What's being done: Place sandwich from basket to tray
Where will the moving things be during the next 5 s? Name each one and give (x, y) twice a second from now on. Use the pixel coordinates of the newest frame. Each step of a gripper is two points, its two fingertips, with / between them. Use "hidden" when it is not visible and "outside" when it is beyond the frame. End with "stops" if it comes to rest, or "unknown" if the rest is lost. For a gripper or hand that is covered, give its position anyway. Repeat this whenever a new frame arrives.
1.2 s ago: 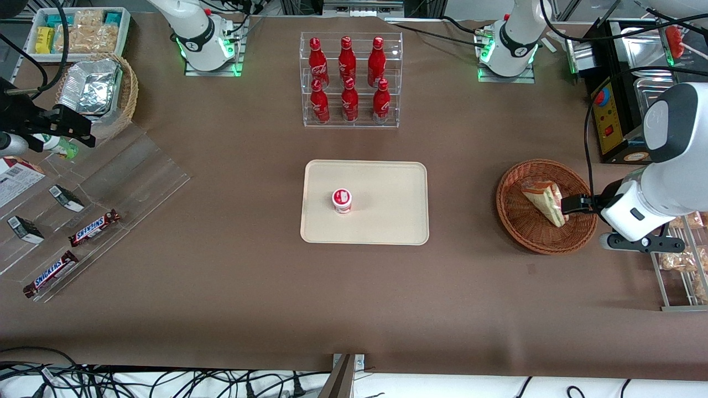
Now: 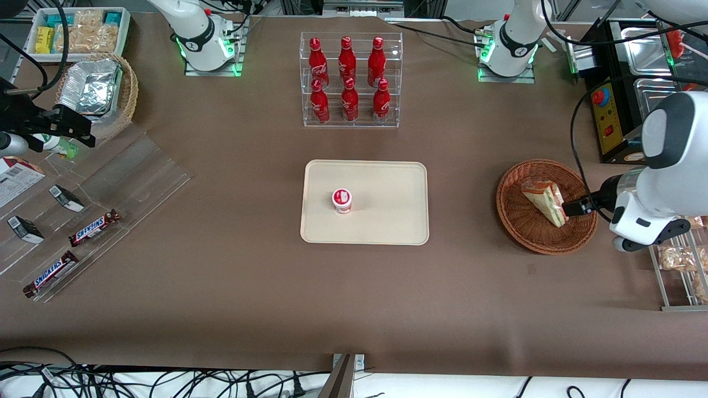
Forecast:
triangular sandwich: (545, 203) (545, 203) (545, 203) (545, 203) (545, 203) (545, 203) (541, 203) (528, 202) (478, 196) (418, 190) (392, 194)
gripper: (566, 207)/(602, 193) (546, 200)/(574, 184) (546, 197)/(568, 177) (538, 205)/(559, 185) (535, 202)/(557, 183) (540, 199)/(551, 189) (546, 200)/(556, 192) (532, 186)/(546, 181) (458, 164)/(473, 162) (397, 165)/(410, 164) (382, 177)/(394, 175)

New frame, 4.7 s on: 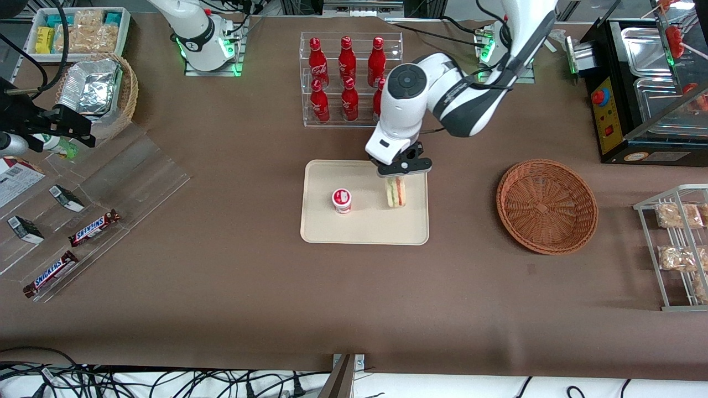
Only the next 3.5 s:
triangular sandwich: (395, 188) (391, 197) (391, 201) stops
gripper: (386, 169)/(399, 167) (383, 181)/(395, 179) (384, 188)/(395, 186) (383, 190)/(395, 188) (374, 191)/(401, 187) (377, 191)/(408, 184) (423, 207)/(458, 195) (501, 211)/(541, 203)

